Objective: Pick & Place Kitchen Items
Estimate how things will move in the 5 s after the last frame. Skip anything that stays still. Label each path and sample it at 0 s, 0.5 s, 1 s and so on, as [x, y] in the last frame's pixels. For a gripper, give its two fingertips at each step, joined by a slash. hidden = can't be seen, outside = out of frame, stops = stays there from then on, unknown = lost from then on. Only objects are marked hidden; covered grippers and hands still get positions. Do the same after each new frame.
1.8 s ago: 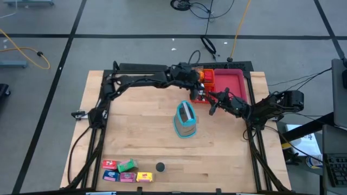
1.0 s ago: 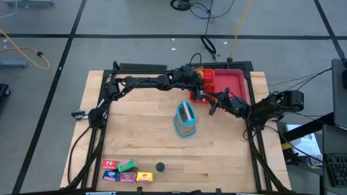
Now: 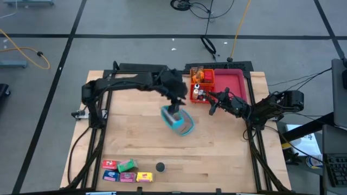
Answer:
teal and steel box grater: [178, 120] [181, 112] stops
robot's left gripper: [186, 98]/[185, 103] [180, 94]/[181, 100] [178, 108]/[177, 114] [167, 133]/[165, 139] [154, 153]/[153, 160] [150, 158]/[150, 166] [159, 164]/[159, 171] [160, 162]/[161, 172] [160, 161]/[162, 174] [162, 160]/[163, 172] [162, 162]/[163, 171]
robot's right gripper: [205, 95]/[208, 92] [205, 95]/[208, 92] [205, 95]/[208, 92] [205, 95]/[208, 92] [201, 103]/[203, 100] [197, 129]/[196, 124] [191, 144]/[189, 138] [192, 147]/[191, 142] stops

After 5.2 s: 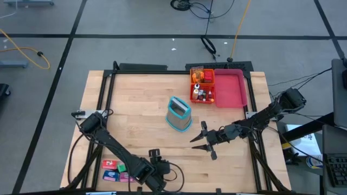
spice jar with black lid: hidden hidden [185, 151] [186, 150] [187, 150] [186, 152] [185, 152] [183, 149] [187, 150] [192, 145] [200, 123]
robot's left gripper: [164, 163]/[165, 172] [168, 160]/[169, 169] [183, 145]/[184, 153] [187, 142]/[187, 151] [187, 140]/[188, 149] [187, 141]/[188, 150] [188, 140]/[188, 150] [186, 139]/[186, 149] [186, 138]/[186, 148] [182, 134]/[182, 149] [174, 134]/[175, 149]
robot's right gripper: [192, 147]/[191, 142] [192, 147]/[191, 142] [192, 147]/[191, 142] [192, 148]/[190, 141] [193, 153]/[190, 144] [186, 155]/[184, 146] [185, 152]/[184, 147] [187, 152]/[186, 147] [189, 151]/[188, 146] [191, 151]/[190, 146] [200, 126]/[202, 122]

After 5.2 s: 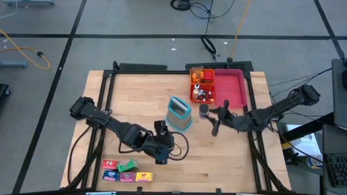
spice jar with black lid: [204, 111] [207, 91] [207, 77] [202, 73] [199, 74] [199, 75] [198, 75] [193, 73] stops
robot's left gripper: [173, 133]/[174, 149] [171, 131]/[172, 145] [170, 131]/[171, 144] [170, 130]/[172, 143] [172, 129]/[173, 142] [174, 129]/[175, 142] [174, 129]/[175, 141] [174, 129]/[175, 141] [172, 129]/[173, 142] [163, 134]/[161, 148] [154, 151]/[151, 165]
robot's right gripper: [203, 115]/[205, 111] [207, 91]/[210, 88] [205, 78]/[208, 75] [201, 74]/[203, 72] [199, 74]/[201, 72] [198, 75]/[201, 73] [197, 77]/[200, 74] [195, 77]/[201, 72] [196, 73]/[201, 69] [195, 81]/[200, 75] [192, 111]/[192, 101]

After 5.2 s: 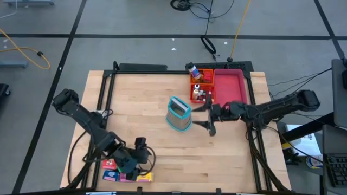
yellow soap pack: [145, 177] [145, 177] [145, 177] [145, 177] [149, 172] [162, 153] [176, 135] [179, 133] [181, 133] stops
robot's left gripper: [152, 155]/[149, 171] [151, 166]/[150, 181] [149, 169]/[148, 184] [148, 171]/[147, 184] [151, 173]/[151, 174] [163, 151]/[163, 152] [175, 130]/[175, 131] [180, 134]/[180, 135] [183, 132]/[183, 133] stops
robot's right gripper: [193, 121]/[192, 111] [194, 130]/[193, 119] [194, 131]/[193, 120] [194, 131]/[193, 120] [194, 131]/[193, 120] [194, 135]/[193, 124] [190, 137]/[189, 126] [185, 137]/[184, 127] [186, 140]/[184, 129] [186, 141]/[184, 131] [186, 140]/[185, 133]

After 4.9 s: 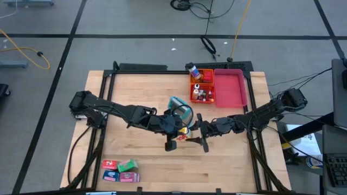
yellow soap pack: [183, 134] [183, 134] [186, 133] [199, 118] [218, 93] [227, 83] [228, 77] [226, 73] [221, 68] [219, 68] [218, 71]
robot's left gripper: [184, 131]/[184, 132] [184, 132]/[184, 134] [177, 128]/[178, 135] [163, 135]/[163, 144] [157, 147]/[157, 156] [156, 147]/[156, 156] [157, 146]/[157, 155] [157, 144]/[158, 154] [158, 142]/[159, 151] [159, 140]/[160, 149] [160, 139]/[160, 148]
robot's right gripper: [186, 140]/[185, 133] [186, 140]/[185, 134] [187, 140]/[186, 134] [201, 124]/[201, 118] [216, 100]/[220, 96] [224, 89]/[228, 87] [225, 83]/[230, 82] [223, 78]/[227, 77] [219, 72]/[223, 71] [215, 73]/[221, 72] [214, 74]/[220, 73]

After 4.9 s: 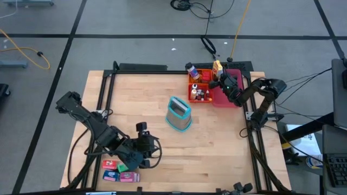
robot's left gripper: [159, 139]/[160, 148] [160, 139]/[160, 148] [151, 149]/[151, 157] [137, 159]/[138, 168] [131, 157]/[133, 165] [133, 160]/[134, 168] stops
robot's right gripper: [214, 74]/[220, 73] [215, 73]/[222, 71] [215, 73]/[222, 70] [208, 82]/[214, 78] [206, 87]/[211, 82] stops

